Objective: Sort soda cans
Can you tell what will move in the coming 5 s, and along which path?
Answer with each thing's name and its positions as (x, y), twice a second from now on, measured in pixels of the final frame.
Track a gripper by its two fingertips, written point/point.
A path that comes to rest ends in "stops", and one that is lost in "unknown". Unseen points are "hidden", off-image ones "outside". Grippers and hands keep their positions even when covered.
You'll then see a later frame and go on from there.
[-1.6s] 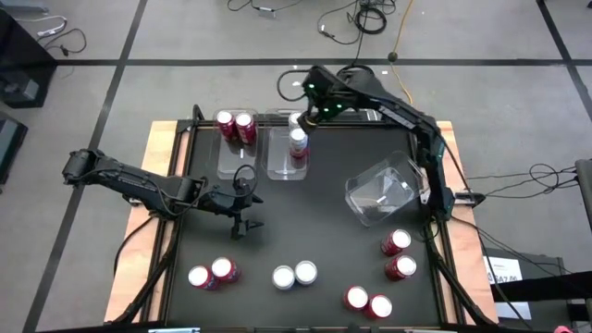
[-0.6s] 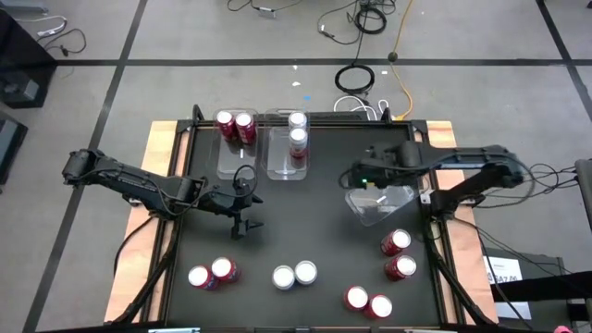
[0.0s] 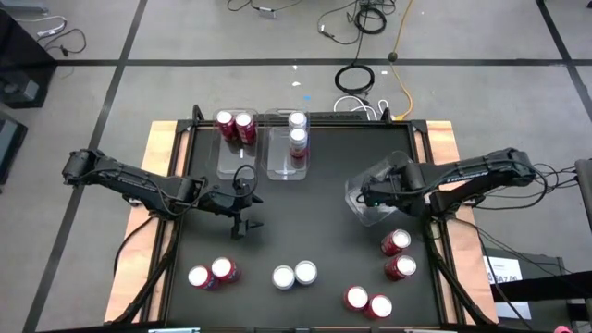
clear plastic bin: (383, 189) (383, 189) (382, 188) (372, 184) (350, 174) (342, 158) (337, 148) stops
robot's left gripper: (263, 203)/(264, 225) (264, 201)/(264, 222) (260, 198)/(262, 219) (266, 195)/(268, 216) (268, 192)/(271, 214) (268, 189)/(272, 210) (270, 186)/(274, 207) (270, 187)/(274, 208) (270, 190)/(273, 212) stops
robot's right gripper: (372, 194)/(392, 204) (379, 204)/(399, 216) (374, 210)/(391, 220) (373, 210)/(374, 210) (370, 190)/(370, 190) (366, 174)/(366, 174) (356, 157)/(356, 157) (357, 159)/(357, 159) (353, 157)/(356, 158) (356, 152)/(364, 151) (366, 164)/(378, 161)

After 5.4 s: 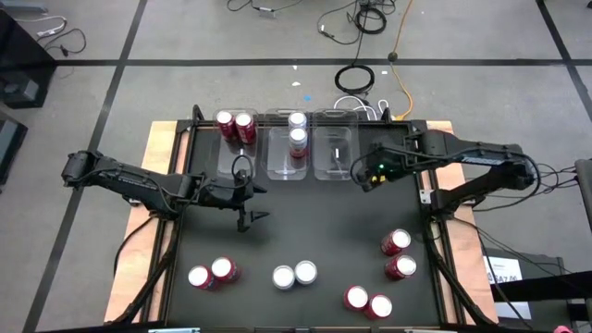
robot's right gripper: (366, 177)/(377, 171) (365, 173)/(376, 166) (364, 176)/(376, 168) (358, 175)/(378, 162) (347, 184)/(365, 173) (339, 178)/(355, 166) (339, 181)/(355, 167) (341, 224)/(357, 209) (347, 278)/(363, 260) (350, 296)/(365, 273) (348, 300)/(361, 276)

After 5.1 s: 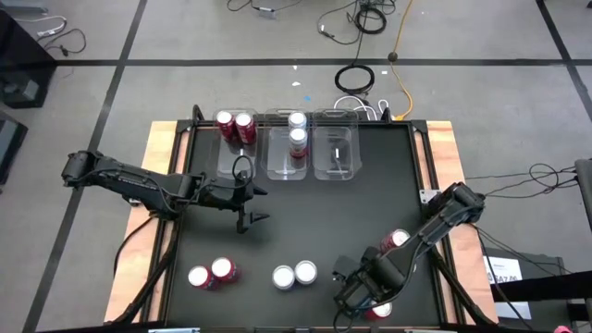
red soda can: (355, 298) (355, 298) (355, 297) (345, 274) (337, 209) (337, 150) (336, 127) (329, 129) stops
robot's right gripper: (346, 300)/(360, 275) (351, 305)/(364, 281) (355, 304)/(366, 285) (346, 288)/(359, 273) (335, 216)/(351, 208) (338, 137)/(354, 131) (327, 127)/(341, 120) (321, 129)/(335, 122) stops

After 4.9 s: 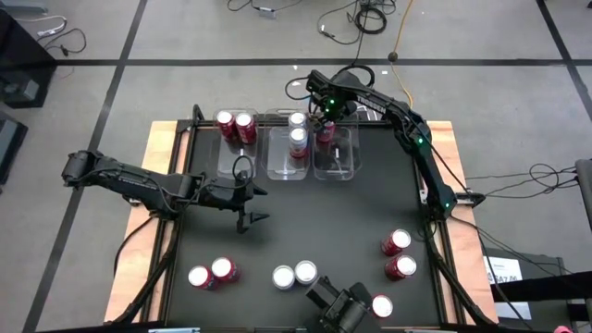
robot's right gripper: (319, 130)/(334, 122) (322, 128)/(339, 119) (338, 129)/(358, 118) (336, 208)/(358, 196) (353, 292)/(380, 285) (366, 314)/(394, 308) (371, 310)/(397, 304) (366, 309)/(391, 302) (369, 316)/(388, 312) (354, 304)/(373, 301) (342, 239)/(361, 234)

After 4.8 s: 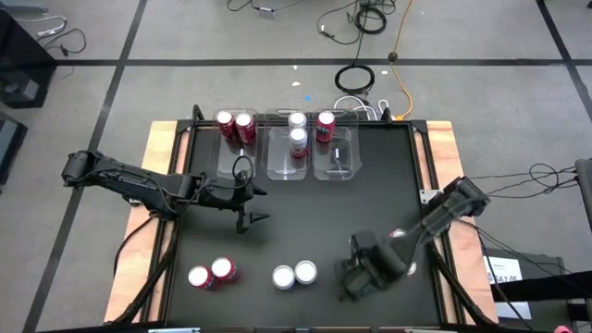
robot's left gripper: (268, 195)/(270, 216) (268, 195)/(270, 216) (268, 195)/(270, 216) (268, 195)/(270, 216) (268, 194)/(270, 215) (268, 194)/(270, 215) (268, 194)/(270, 215) (268, 195)/(270, 215) (269, 197)/(272, 216) (273, 203)/(272, 223) (279, 192)/(279, 207)
robot's right gripper: (352, 269)/(372, 265) (337, 190)/(355, 184) (344, 138)/(360, 131) (343, 135)/(357, 127) (340, 134)/(353, 126) (339, 133)/(353, 124) (341, 131)/(356, 122) (344, 123)/(360, 113) (354, 130)/(374, 120) (331, 220)/(341, 206) (347, 253)/(356, 237)

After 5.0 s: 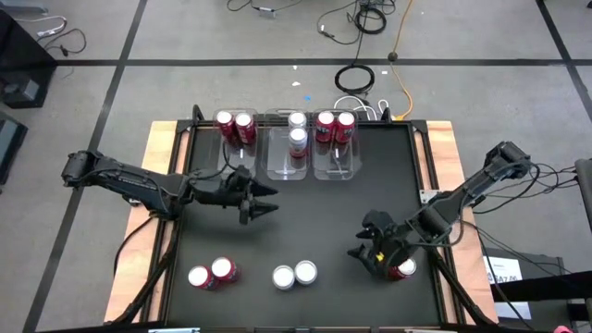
robot's left gripper: (279, 192)/(279, 207) (277, 179)/(281, 193) (275, 186)/(280, 204) (273, 193)/(277, 211) (269, 213)/(278, 235) (287, 253)/(293, 281) (286, 263)/(292, 291) (285, 267)/(291, 294) (279, 262)/(285, 289) stops
robot's right gripper: (347, 253)/(356, 237) (351, 262)/(358, 246) (346, 258)/(353, 242) (345, 255)/(352, 240) (346, 257)/(352, 239) (353, 265)/(357, 245) (360, 274)/(362, 252) (361, 275)/(363, 253) (361, 275)/(362, 252) (359, 276)/(361, 254) (355, 279)/(359, 257)

